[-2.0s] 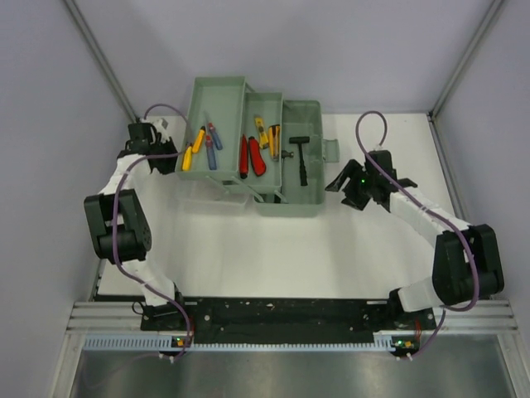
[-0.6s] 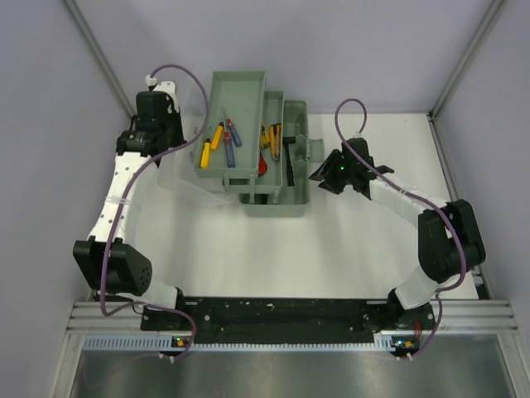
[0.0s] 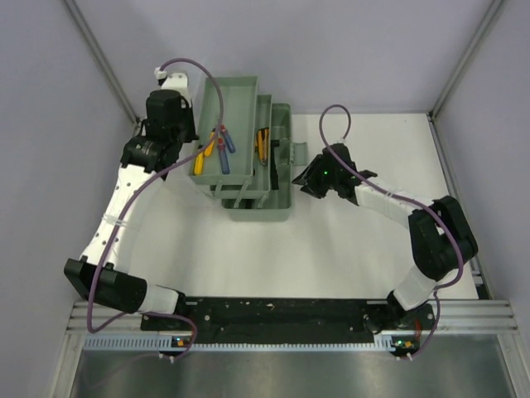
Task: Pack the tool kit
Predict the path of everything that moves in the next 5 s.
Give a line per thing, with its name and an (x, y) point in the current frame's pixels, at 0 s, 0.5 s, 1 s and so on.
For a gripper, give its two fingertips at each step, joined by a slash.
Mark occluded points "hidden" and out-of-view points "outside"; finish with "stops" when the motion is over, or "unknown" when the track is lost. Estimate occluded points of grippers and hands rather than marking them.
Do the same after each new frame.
green toolbox with clear lid: (238, 149) (244, 148) (249, 150) (250, 155) stops
robot's left gripper: (189, 124)/(189, 124) (214, 125)/(214, 125) (241, 134)/(260, 132) (227, 125)/(252, 124) (203, 136)/(227, 131) (202, 154)/(225, 148) (209, 154)/(229, 149) (210, 155)/(230, 149) stops
robot's right gripper: (293, 183)/(300, 189) (290, 184)/(297, 191) (287, 186)/(294, 193) (308, 208)/(318, 216) (310, 185)/(323, 197) (306, 177)/(310, 185) (297, 154)/(299, 162) (291, 149)/(292, 163) (286, 142)/(283, 157) (285, 144)/(284, 157) (283, 145)/(286, 159)

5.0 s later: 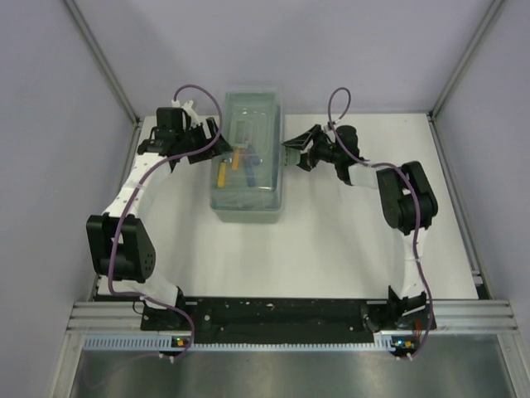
robot's right gripper: (282, 145)/(286, 158) (282, 147)/(287, 158) (282, 148)/(288, 157) (281, 147)/(288, 157) (282, 148)/(288, 156) (282, 148)/(287, 154) (282, 151)/(286, 155) (283, 150)/(287, 154) (295, 148)/(299, 152) (292, 166)/(292, 166) (287, 160)/(287, 160)

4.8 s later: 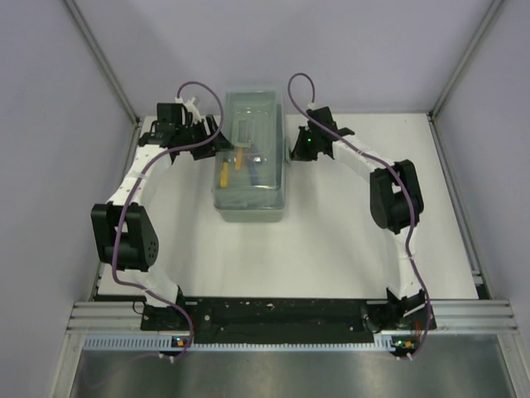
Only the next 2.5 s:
robot's left gripper: (220, 155)/(234, 149) (221, 155)/(234, 150) (219, 152)/(233, 148) (199, 152)/(223, 144) (148, 185)/(180, 177) (142, 203)/(175, 194)
robot's right gripper: (289, 159)/(289, 159) (284, 160)/(284, 160) (286, 164)/(287, 164) (339, 157)/(340, 158) (372, 167)/(399, 177) (421, 193)/(451, 208)

